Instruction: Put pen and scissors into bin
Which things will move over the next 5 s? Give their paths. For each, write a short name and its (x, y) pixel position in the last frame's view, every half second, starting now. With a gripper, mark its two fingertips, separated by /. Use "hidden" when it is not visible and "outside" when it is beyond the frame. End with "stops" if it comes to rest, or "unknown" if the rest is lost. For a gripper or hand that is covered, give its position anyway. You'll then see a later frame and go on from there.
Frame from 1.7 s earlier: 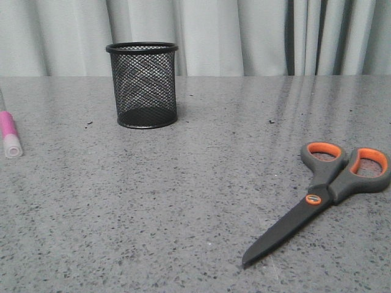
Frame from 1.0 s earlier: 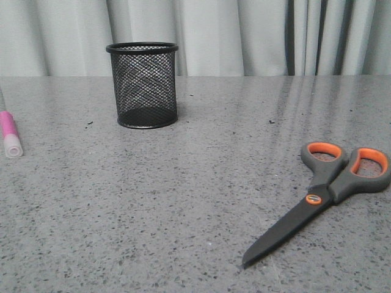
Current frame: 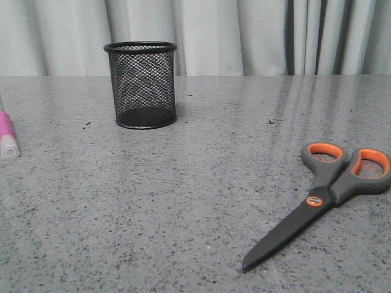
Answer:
pink pen: (6, 135) (9, 134) (11, 134) (13, 134) (14, 134) (10, 127) hidden (139, 9) (149, 38) (143, 73) (143, 73)
robot's left gripper: outside outside outside/(17, 103) (15, 137)/(38, 127) (12, 149)/(32, 145) (30, 133)/(37, 132) outside (152, 1)/outside (165, 25)/(172, 23) outside outside

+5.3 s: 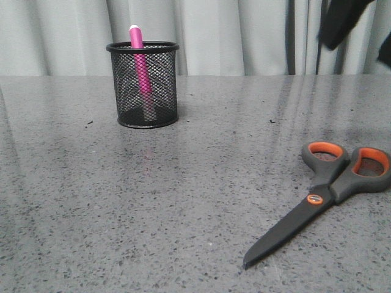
pink pen: (143, 73) (143, 73) (143, 73) (143, 73) (143, 73) (143, 73) (142, 73) (138, 73) (135, 73) (132, 73) (131, 73)
grey and orange scissors: (325, 194) (325, 194) (325, 194) (321, 192) (318, 187) (309, 143) hidden (136, 5) (138, 32) (136, 48) (134, 49)
robot's right gripper: (329, 54)/(380, 69) (299, 132)/(380, 155) (271, 197)/(350, 217) (297, 201)/(355, 212) (308, 208)/(337, 211) (245, 13)/(264, 15) outside (126, 4)/(141, 4) (128, 41)/(142, 40) outside outside

